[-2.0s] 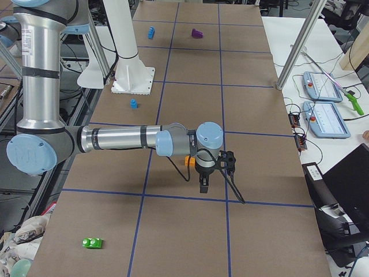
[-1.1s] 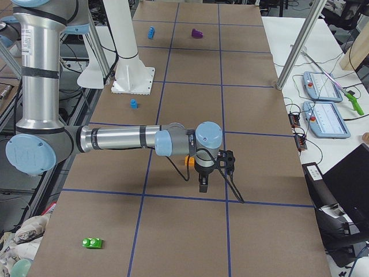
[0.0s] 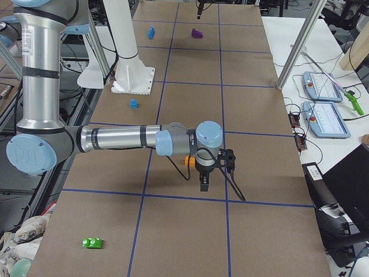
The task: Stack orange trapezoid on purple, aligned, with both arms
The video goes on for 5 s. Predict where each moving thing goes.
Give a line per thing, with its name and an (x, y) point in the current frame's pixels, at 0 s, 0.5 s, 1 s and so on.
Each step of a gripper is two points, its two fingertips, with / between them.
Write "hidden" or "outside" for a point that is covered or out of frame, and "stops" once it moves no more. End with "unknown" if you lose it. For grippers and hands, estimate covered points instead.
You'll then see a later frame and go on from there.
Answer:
purple trapezoid block: (197, 34) (197, 34) (197, 34) (197, 34) (197, 34) (197, 34) (198, 34) (202, 37) (206, 50) (205, 66) (204, 72)
robot's left gripper: (200, 16)/(198, 21) (198, 26)/(196, 31) (196, 31)/(193, 36) (197, 32)/(194, 37) (196, 32)/(194, 37) (195, 32)/(193, 37) (193, 35)/(193, 37) (201, 38)/(200, 40) (200, 51)/(200, 53) (201, 70)/(200, 73) (199, 79)/(198, 82)
robot's right gripper: (203, 169)/(203, 188) (203, 169)/(203, 188) (203, 169)/(203, 188) (203, 169)/(203, 188) (203, 167)/(203, 186) (202, 166)/(203, 185) (203, 166)/(203, 185) (203, 164)/(205, 183) (202, 161)/(205, 180) (201, 157)/(204, 176) (202, 156)/(204, 175)

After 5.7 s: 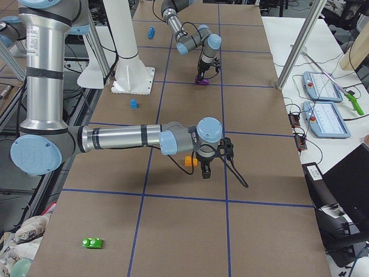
robot's left gripper: (197, 81)/(197, 84) (196, 82)/(196, 85) (196, 82)/(196, 85) (196, 82)/(196, 85) (196, 82)/(196, 85) (196, 81)/(196, 86) (201, 76)/(200, 84) (208, 67)/(208, 74) (212, 62)/(213, 70) stops
robot's right gripper: (202, 156)/(205, 175) (202, 157)/(204, 175) (201, 157)/(204, 175) (201, 157)/(204, 176) (201, 157)/(204, 176) (201, 157)/(204, 176) (201, 157)/(204, 175) (202, 151)/(202, 168) (196, 148)/(195, 163) (190, 154)/(191, 169) (190, 156)/(191, 171)

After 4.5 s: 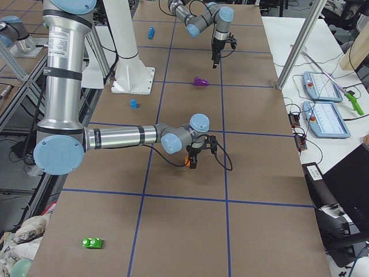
orange trapezoid block: (191, 162) (191, 162) (191, 162) (191, 160) (197, 143) (199, 117) (200, 88) (200, 76) stops
robot's left gripper: (212, 62)/(213, 69) (212, 62)/(213, 69) (212, 61)/(213, 69) (212, 61)/(213, 68) (214, 59)/(215, 66) (214, 51)/(214, 57) (216, 42)/(215, 48) stops
robot's right gripper: (190, 153)/(191, 168) (190, 156)/(191, 171) (190, 156)/(190, 169) (189, 159)/(189, 164) (197, 139)/(198, 144) (206, 106)/(206, 110) (199, 81)/(199, 85) (198, 76)/(197, 79) stops

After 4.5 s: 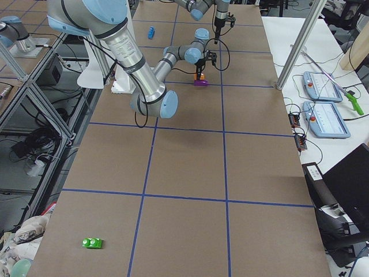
robot's left gripper: (216, 39)/(215, 45) (216, 39)/(215, 45) (216, 39)/(215, 45) (216, 39)/(215, 46) (216, 39)/(215, 46) (216, 39)/(215, 45) (216, 39)/(215, 45) (216, 34)/(214, 40) (217, 19)/(214, 24) (212, 3)/(210, 8) outside/(207, 3)
robot's right gripper: (198, 77)/(198, 80) (198, 77)/(198, 81) (197, 79)/(197, 82) (196, 79)/(197, 83) (196, 80)/(196, 83) (196, 80)/(196, 83) (197, 73)/(198, 82) (206, 74)/(207, 85) (214, 114)/(216, 128) (205, 158)/(206, 176) (199, 177)/(200, 197)

